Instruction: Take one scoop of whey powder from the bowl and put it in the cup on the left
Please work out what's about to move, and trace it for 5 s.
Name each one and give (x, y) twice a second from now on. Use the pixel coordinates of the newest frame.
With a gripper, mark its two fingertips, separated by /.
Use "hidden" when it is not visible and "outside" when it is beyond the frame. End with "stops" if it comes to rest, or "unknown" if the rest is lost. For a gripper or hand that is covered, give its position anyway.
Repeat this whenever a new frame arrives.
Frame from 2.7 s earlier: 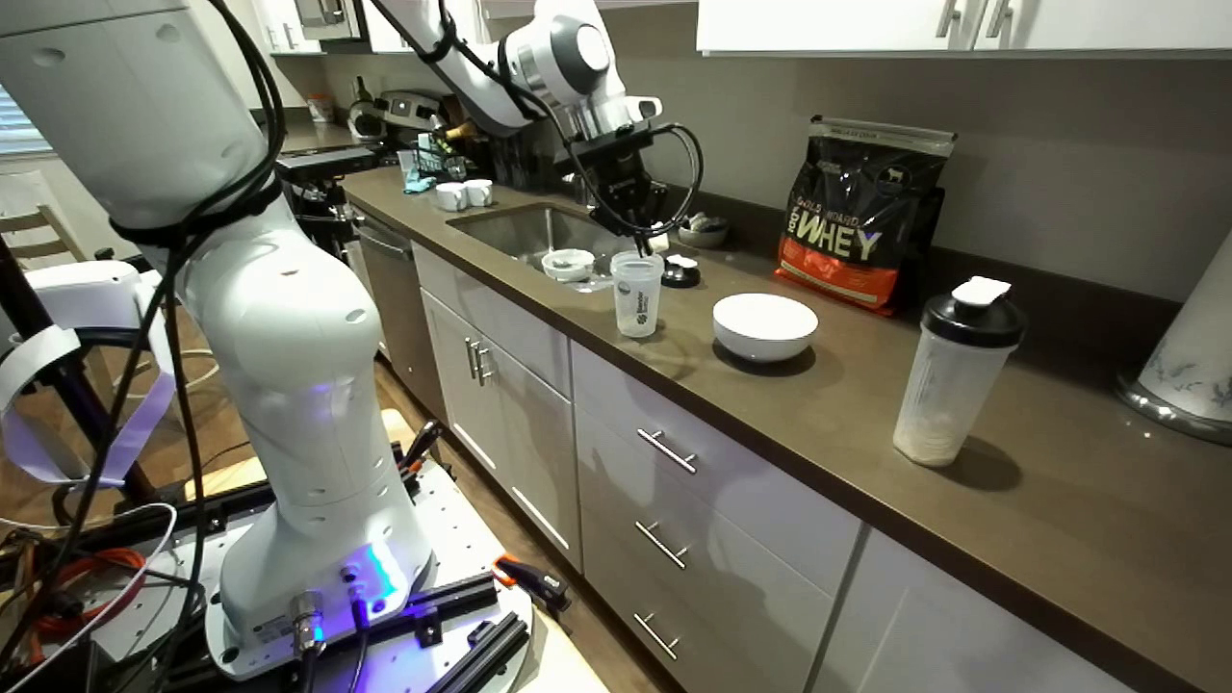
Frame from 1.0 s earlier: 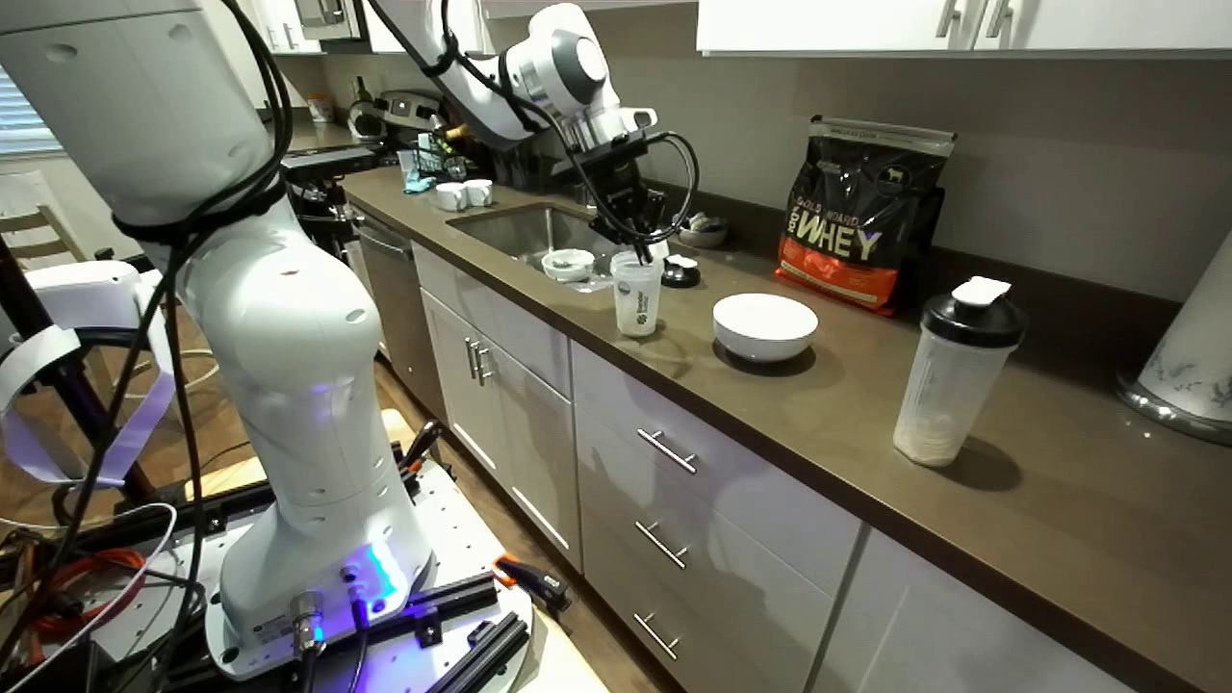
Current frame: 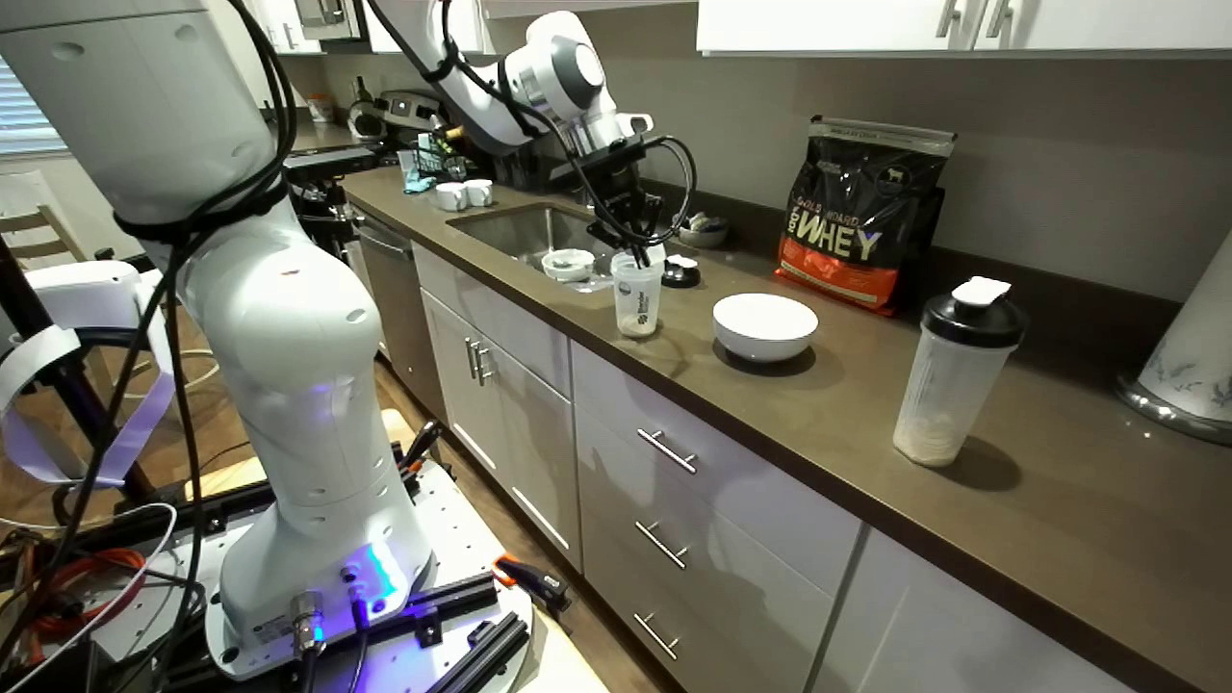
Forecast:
small plastic scoop: (654, 252) (654, 252) (654, 252) (655, 244) (658, 237) (664, 237) (669, 238) (679, 241) (704, 255) (731, 269) (760, 282)
gripper: (647, 265)/(645, 266) (647, 266)/(644, 267) (648, 263)/(645, 264) (649, 255)/(646, 256) (654, 247)/(652, 249) (655, 255)/(652, 257) (656, 258)/(653, 259) (670, 247)/(667, 248) (689, 261)/(686, 262) (724, 281)/(721, 282) (753, 295)/(751, 295)

